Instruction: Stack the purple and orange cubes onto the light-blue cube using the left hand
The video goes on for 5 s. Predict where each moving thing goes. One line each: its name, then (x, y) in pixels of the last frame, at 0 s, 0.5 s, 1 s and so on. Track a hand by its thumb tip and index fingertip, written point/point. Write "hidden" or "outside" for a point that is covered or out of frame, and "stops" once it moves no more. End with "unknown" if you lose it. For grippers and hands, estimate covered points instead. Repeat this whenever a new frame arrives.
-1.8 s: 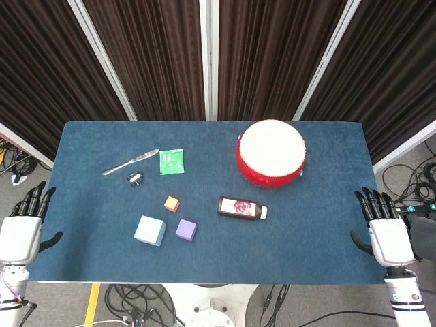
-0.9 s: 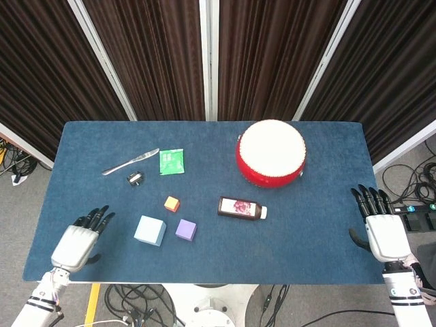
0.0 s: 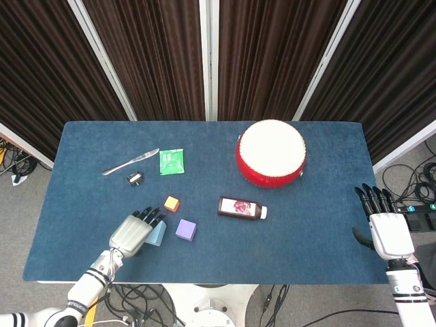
light-blue cube: (150, 231) (150, 231) (150, 231) (151, 230) (141, 214) (134, 205) (136, 206) (138, 206) stops
left robot hand: (142, 251)/(164, 215) (140, 247)/(160, 217) (140, 244)/(158, 217) (141, 242)/(158, 215) (134, 228)/(144, 199) (131, 219)/(136, 189) (133, 219)/(138, 189) (134, 219)/(141, 188) (141, 230)/(156, 198) (164, 250)/(186, 223) (172, 246)/(193, 222)
right robot hand: (354, 228)/(356, 187) (355, 228)/(358, 188) (355, 229)/(358, 188) (356, 229)/(359, 189) (356, 229)/(360, 188) (356, 228)/(360, 188) (357, 228)/(360, 188) (358, 228)/(362, 188) (359, 226)/(362, 186) (358, 221)/(361, 181) (359, 221)/(364, 181)

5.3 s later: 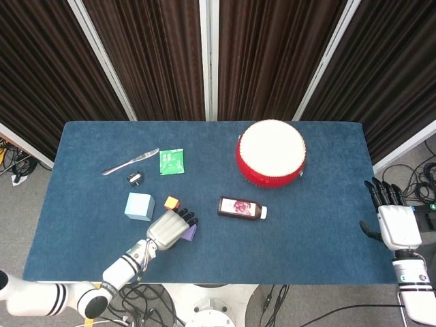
purple cube: (186, 230) (186, 230) (186, 230) (184, 228) (174, 211) (151, 198) (136, 199) (141, 203) (140, 204) stops
left robot hand: (176, 243)/(198, 221) (176, 241)/(197, 221) (176, 239)/(196, 220) (175, 237)/(193, 217) (166, 221)/(181, 198) (144, 209)/(158, 183) (129, 211)/(144, 182) (134, 214)/(151, 188) (133, 214)/(150, 190) (131, 213)/(148, 190) (130, 211)/(146, 189)
right robot hand: (360, 221)/(365, 181) (363, 221)/(368, 181) (363, 221)/(368, 181) (362, 221)/(367, 181) (361, 220)/(365, 181) (359, 220)/(362, 181) (357, 221)/(360, 181) (357, 221)/(360, 182) (357, 221)/(360, 182) (355, 222)/(358, 182) (354, 222)/(356, 182)

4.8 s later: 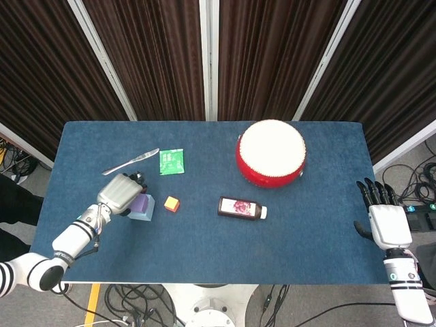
left robot hand: (129, 212)/(146, 189) (130, 211)/(146, 188) (130, 211)/(145, 188) (130, 211)/(148, 185) (133, 211)/(153, 181) (152, 219)/(175, 191) (165, 217)/(186, 196) (166, 213)/(184, 195) (166, 211)/(182, 193) stops
right robot hand: (354, 222)/(357, 182) (353, 221)/(354, 182) (352, 221)/(353, 182) (352, 222)/(352, 182) (352, 221)/(354, 182) (356, 219)/(360, 179) (361, 219)/(365, 179) stops

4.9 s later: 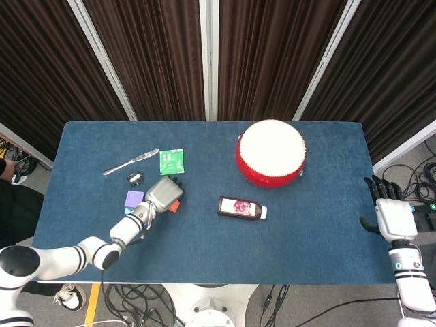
orange cube: (172, 204) (173, 203) (169, 188) (143, 179) (124, 185) (120, 193) (127, 196) (135, 197) stops
left robot hand: (166, 210)/(182, 191) (167, 208)/(182, 189) (162, 194)/(175, 173) (135, 188)/(145, 163) (118, 194)/(127, 169) (114, 201)/(125, 177) (120, 204)/(133, 181) (127, 205)/(141, 182) stops
right robot hand: (360, 217)/(364, 178) (359, 217)/(363, 178) (357, 217)/(360, 178) (352, 218)/(353, 179) (349, 219)/(349, 179) stops

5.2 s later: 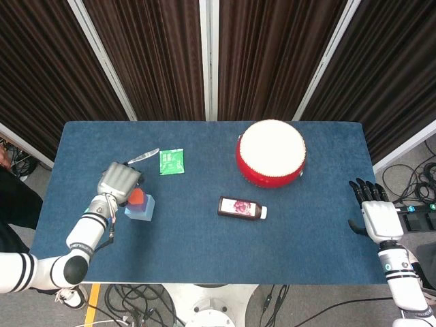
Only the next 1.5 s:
left robot hand: (125, 205)/(142, 179) (115, 185)/(128, 145) (100, 193)/(104, 149) (76, 221)/(69, 178)

